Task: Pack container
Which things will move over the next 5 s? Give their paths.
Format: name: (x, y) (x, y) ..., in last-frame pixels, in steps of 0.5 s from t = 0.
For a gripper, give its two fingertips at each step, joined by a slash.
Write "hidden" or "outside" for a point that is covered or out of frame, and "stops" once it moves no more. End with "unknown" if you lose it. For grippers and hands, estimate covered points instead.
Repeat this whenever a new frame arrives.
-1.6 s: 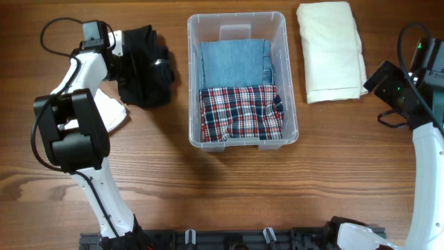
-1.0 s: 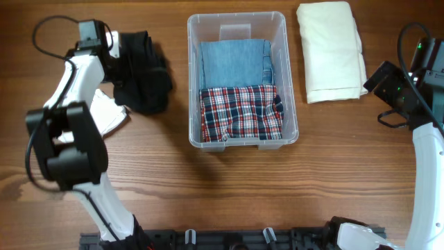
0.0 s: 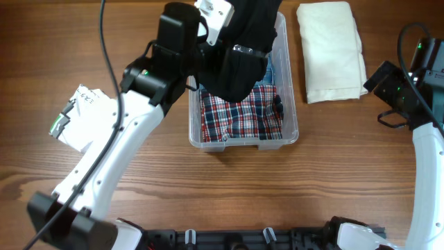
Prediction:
folded black garment: (239, 45) (242, 59) (243, 70) (241, 72) stops
robot's left gripper: (226, 34)/(228, 35) (232, 42)/(234, 42) (229, 65)/(231, 65) (216, 71)/(240, 68) (205, 51)/(235, 50) (118, 71)/(154, 59) (58, 128)/(82, 97) (55, 165)/(70, 132) (58, 153)/(76, 123) (67, 154)/(84, 126) (71, 152)/(87, 125)

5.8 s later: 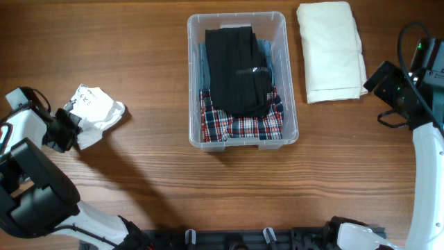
white printed T-shirt: (89, 117) (137, 106) (225, 96) (244, 100) (244, 108) (245, 113) stops
robot's left gripper: (80, 135)/(81, 134) (86, 88)/(86, 86) (211, 89)/(212, 88) (240, 109)/(241, 109) (215, 122)/(240, 117) (207, 102)/(244, 97) (255, 98)/(255, 98) (248, 114)/(251, 115) (248, 107)/(248, 107) (248, 129)/(248, 129) (243, 99)/(243, 99)

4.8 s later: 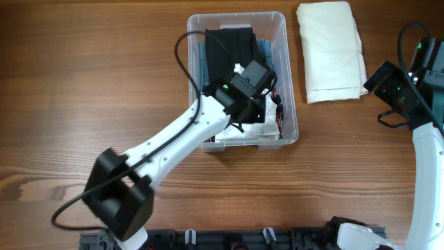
robot's left gripper: (252, 112)/(252, 112) (226, 97)/(226, 97) (242, 87)/(242, 87) (263, 97)/(264, 97) (199, 55)/(227, 51) (58, 62)/(91, 36) (51, 64)/(84, 37) stops
robot's right gripper: (377, 79)/(412, 104) (377, 79)/(412, 104) (377, 79)/(412, 104) (377, 79)/(412, 104) (377, 79)/(412, 103) (377, 79)/(412, 103) (378, 77)/(413, 101) (363, 59)/(400, 68) (358, 56)/(387, 63) (344, 68)/(370, 75) (353, 70)/(354, 70)

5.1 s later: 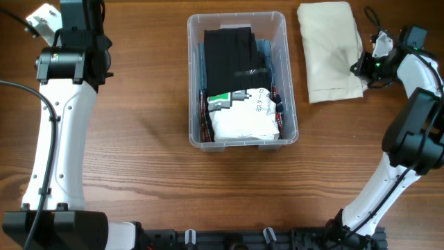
folded cream cloth: (333, 52) (360, 52) (294, 36) (237, 43) (229, 49) (230, 48) (230, 50) (237, 69) (241, 80) (244, 83) (245, 84)
robot's right gripper: (354, 69)/(355, 70) (374, 36)/(375, 37) (294, 6)/(295, 5) (246, 12)/(248, 12) (235, 30)/(236, 30) (235, 28)/(236, 28) (233, 29)/(235, 28) (243, 64)/(244, 64) (254, 91)/(259, 92) (268, 86)/(280, 86) (262, 90)/(262, 90)

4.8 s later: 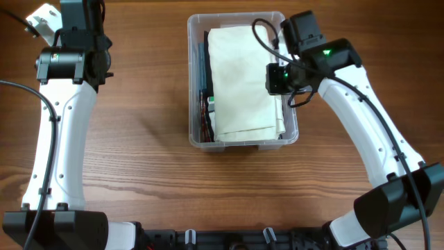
robot's right gripper: (268, 86)/(277, 85) (260, 107)/(261, 106) (249, 69)/(250, 69) (228, 78)/(231, 78) (241, 60)/(249, 59) (411, 213)/outside outside outside outside outside/(428, 247) (332, 169)/(369, 155)

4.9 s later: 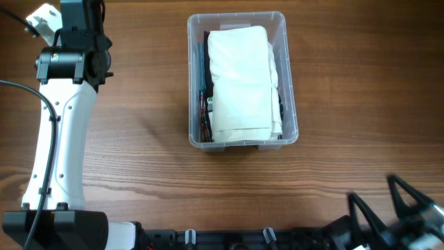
robot's left gripper: (51, 65)/(84, 38) (51, 65)/(84, 38) (51, 65)/(84, 38) (51, 65)/(84, 37) (51, 65)/(84, 38) (50, 65)/(83, 37) outside/(5, 53) outside (22, 197)/(51, 168) (83, 137)/(110, 124) (99, 132)/(130, 123)
robot's right gripper: (351, 189)/(387, 172) (300, 141)/(338, 124) (295, 134)/(331, 122) (299, 134)/(338, 123) (314, 130)/(353, 124) stops

